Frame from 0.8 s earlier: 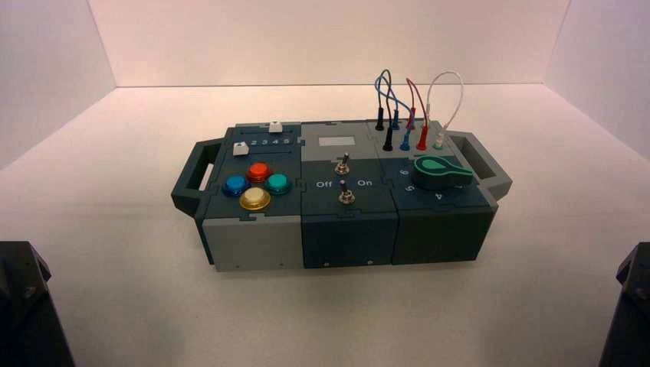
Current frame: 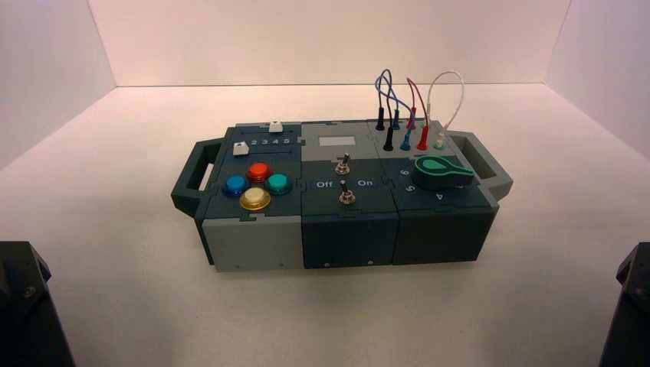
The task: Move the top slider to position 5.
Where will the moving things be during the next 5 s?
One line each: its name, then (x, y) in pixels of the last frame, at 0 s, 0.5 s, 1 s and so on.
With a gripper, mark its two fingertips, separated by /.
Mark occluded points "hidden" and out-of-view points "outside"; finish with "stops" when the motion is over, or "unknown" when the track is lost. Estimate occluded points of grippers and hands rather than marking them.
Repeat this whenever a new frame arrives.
robot's left gripper: outside outside (188, 41)/(188, 41) (233, 90)/(233, 90) (253, 100)/(253, 100) (256, 103)/(256, 103) (257, 106)/(258, 106) (259, 109)/(259, 109) (261, 114)/(261, 114) (261, 120)/(261, 120) (280, 123)/(280, 123)
robot's right gripper: outside outside outside (470, 19)/(471, 19) (457, 12)/(457, 12) (433, 51)/(434, 51) (413, 56)/(414, 56) (403, 59)/(404, 59) (403, 59)/(404, 59) (397, 70)/(397, 70) (398, 72)/(398, 72)

